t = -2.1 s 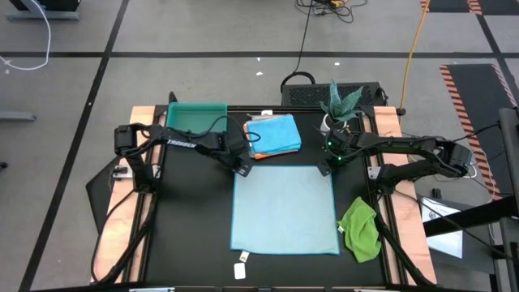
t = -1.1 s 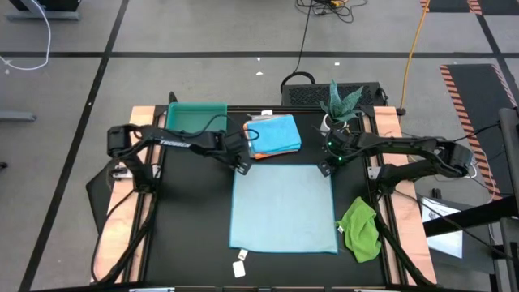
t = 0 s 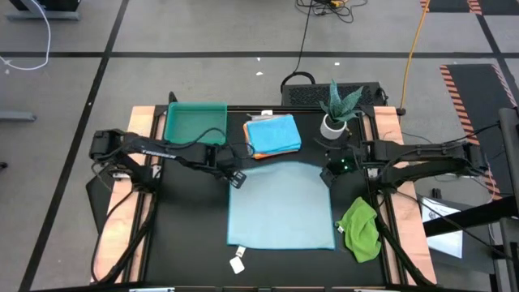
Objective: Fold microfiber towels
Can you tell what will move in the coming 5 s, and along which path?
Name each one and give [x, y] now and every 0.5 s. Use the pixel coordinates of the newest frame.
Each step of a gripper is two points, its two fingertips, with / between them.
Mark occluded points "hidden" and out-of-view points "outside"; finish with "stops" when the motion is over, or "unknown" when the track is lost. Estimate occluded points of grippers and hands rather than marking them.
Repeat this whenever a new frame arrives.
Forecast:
light blue microfiber towel: [281, 207] [279, 215] [279, 220] [279, 224] [279, 226] [279, 227] [279, 227] [279, 227] [278, 226] [276, 225] [274, 210]
robot's left gripper: [233, 172]/[233, 172] [225, 179]/[225, 179] [225, 197]/[225, 197] [227, 212]/[227, 212] [227, 235]/[227, 235] [227, 242]/[227, 242] [224, 244]/[226, 246] [236, 224]/[239, 226] [228, 223]/[229, 224] [228, 215]/[228, 216] [224, 201]/[225, 202]
robot's right gripper: [323, 170]/[323, 170] [324, 187]/[324, 187] [322, 211]/[322, 211] [328, 226]/[328, 226] [332, 234]/[332, 234] [333, 241]/[333, 241] [333, 242]/[335, 239] [316, 231]/[319, 226] [315, 215]/[315, 215] [320, 211]/[320, 211] [315, 194]/[315, 194]

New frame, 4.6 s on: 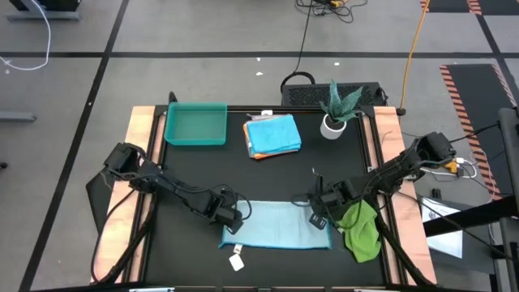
light blue microfiber towel: [276, 225] [273, 207] stops
robot's left gripper: [227, 214]/[227, 214] [225, 199]/[225, 199] [228, 192]/[229, 194] [228, 177]/[230, 178] [228, 177]/[230, 179] [224, 180]/[226, 181] [222, 182]/[229, 185] [226, 182]/[232, 186] [225, 185]/[231, 188] [227, 187]/[230, 188] [228, 187]/[229, 188]
robot's right gripper: [319, 208]/[319, 208] [317, 192]/[317, 192] [318, 188]/[318, 188] [323, 184]/[327, 180] [321, 187]/[325, 182] [320, 186]/[324, 181] stops

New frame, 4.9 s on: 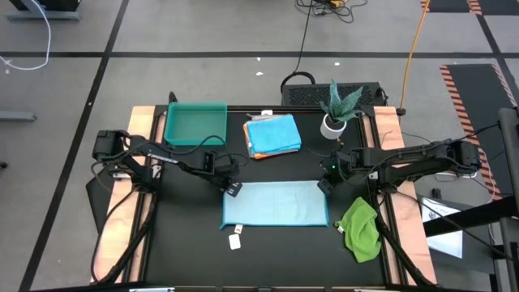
light blue microfiber towel: [275, 204] [275, 204] [275, 204] [275, 204] [275, 204] [274, 203] [270, 202] [266, 202] [258, 202] [250, 202] [244, 201]
robot's left gripper: [228, 187]/[229, 188] [230, 187]/[230, 187] [229, 187]/[230, 187] [230, 186]/[230, 187] [230, 186]/[230, 187] [230, 185]/[230, 185] [230, 183]/[232, 185] [234, 181]/[236, 183] [219, 173]/[221, 175] [211, 173]/[213, 174] [217, 179]/[219, 181]
robot's right gripper: [321, 183]/[321, 183] [320, 183]/[320, 183] [316, 186]/[316, 186] [316, 187]/[316, 187] [315, 187]/[315, 187] [313, 187]/[313, 187] [306, 180]/[306, 180] [282, 183]/[282, 183] [262, 181]/[262, 181] [241, 185]/[241, 185] [244, 180]/[244, 180]

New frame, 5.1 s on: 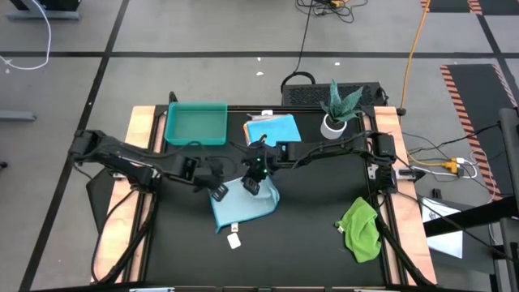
light blue microfiber towel: [244, 201] [242, 202] [241, 202] [241, 202] [241, 201] [248, 204] [263, 204] stops
robot's left gripper: [218, 181]/[220, 183] [210, 185]/[212, 187] [206, 184]/[208, 185] [207, 183]/[210, 185] [212, 185]/[214, 187] [215, 201]/[216, 203] [256, 204]/[258, 206] [246, 207]/[248, 209] [248, 200]/[250, 202] stops
robot's right gripper: [243, 181]/[243, 181] [235, 187]/[235, 187] [229, 190]/[229, 190] [230, 194]/[231, 189] [249, 192]/[251, 186] [257, 176]/[258, 169] [285, 176]/[286, 168] [282, 184]/[283, 178] [276, 185]/[278, 179] [274, 187]/[275, 181] [271, 188]/[273, 182]

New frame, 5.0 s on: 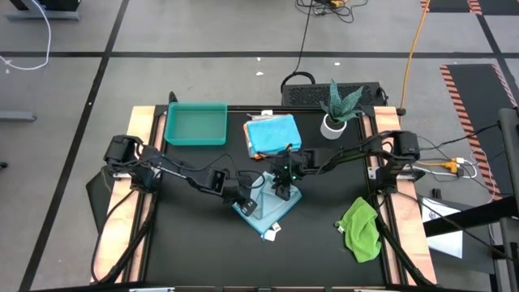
robot's left gripper: [248, 200]/[250, 201] [248, 200]/[250, 201] [248, 200]/[250, 201] [248, 200]/[250, 202] [253, 204]/[254, 205] [251, 212]/[252, 214] [250, 209]/[251, 210] [251, 201]/[253, 203] stops
robot's right gripper: [271, 187]/[273, 182] [273, 190]/[273, 189] [275, 198]/[275, 198] [290, 216]/[290, 216] [286, 199]/[286, 198] [300, 174]/[300, 173] [304, 171]/[305, 170] [294, 207]/[294, 205] [295, 216]/[294, 213] [291, 218]/[289, 214] [287, 216]/[286, 211]

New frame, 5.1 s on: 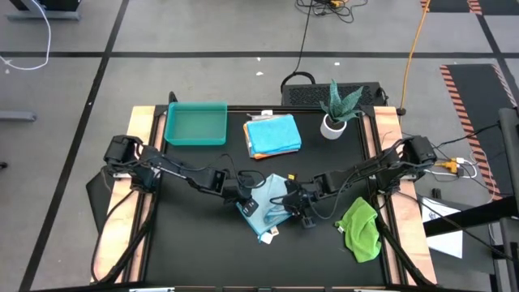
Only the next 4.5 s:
light blue microfiber towel: [272, 204] [272, 204] [272, 204] [272, 204] [272, 204] [272, 204] [273, 204] [276, 205] [282, 202] [292, 195]
robot's right gripper: [287, 215]/[285, 209] [287, 212]/[285, 207] [286, 213]/[285, 208] [288, 218]/[286, 213] [287, 216]/[286, 211] [285, 209]/[284, 205] [288, 204]/[288, 204] [305, 202]/[305, 202] [301, 197]/[301, 197] [330, 173]/[330, 173]

